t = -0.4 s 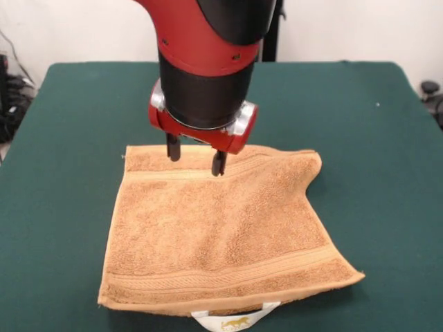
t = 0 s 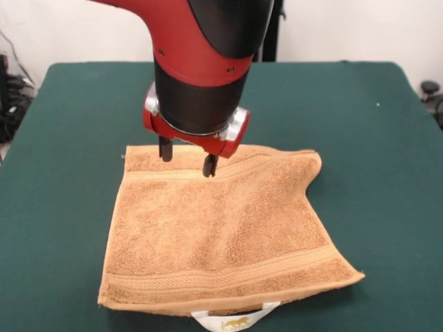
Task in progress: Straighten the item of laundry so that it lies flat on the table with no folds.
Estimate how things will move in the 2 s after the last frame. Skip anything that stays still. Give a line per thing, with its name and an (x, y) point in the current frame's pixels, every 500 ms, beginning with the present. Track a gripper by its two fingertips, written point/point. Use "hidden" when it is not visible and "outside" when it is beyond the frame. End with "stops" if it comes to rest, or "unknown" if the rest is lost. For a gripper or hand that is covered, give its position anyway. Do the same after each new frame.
gripper: (202, 173)/(171, 161) (180, 170)/(180, 170) (178, 170)/(178, 170) (150, 179)/(150, 179) (128, 180)/(128, 180)

